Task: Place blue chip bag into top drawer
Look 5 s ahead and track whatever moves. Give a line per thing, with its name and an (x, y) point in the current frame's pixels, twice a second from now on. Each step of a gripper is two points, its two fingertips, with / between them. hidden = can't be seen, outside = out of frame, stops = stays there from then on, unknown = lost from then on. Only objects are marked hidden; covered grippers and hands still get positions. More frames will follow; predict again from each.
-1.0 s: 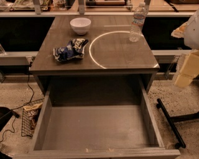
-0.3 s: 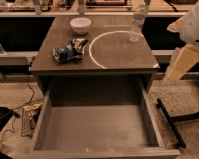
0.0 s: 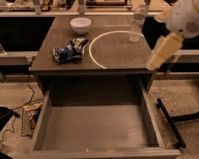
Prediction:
blue chip bag: (71, 50) (71, 50) (71, 50) (70, 50) (69, 51) (68, 51) (64, 51) (58, 52) (55, 52) (57, 50) (60, 47)
robot gripper with yellow fingers: (149, 68)/(155, 18) (109, 44)/(121, 5) (98, 44)/(110, 9) (91, 50)/(102, 19) (82, 56)/(92, 27) (74, 62)/(81, 36) (69, 61)/(76, 41) (68, 56)/(71, 47) (69, 52)/(69, 50) (69, 45)/(70, 43) (69, 38)/(70, 36)

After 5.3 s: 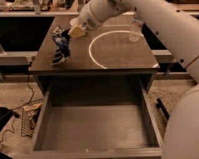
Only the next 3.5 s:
blue chip bag: (62, 45) (64, 36) (68, 39) (77, 53) (95, 79) (104, 94) (104, 100) (102, 103)
robot gripper with yellow fingers: (69, 34)/(70, 31) (72, 21)/(73, 18) (76, 22)/(78, 17) (86, 37)/(88, 32) (106, 67)/(108, 62) (116, 85)/(117, 79) (116, 93)/(117, 88) (112, 96)/(113, 91)

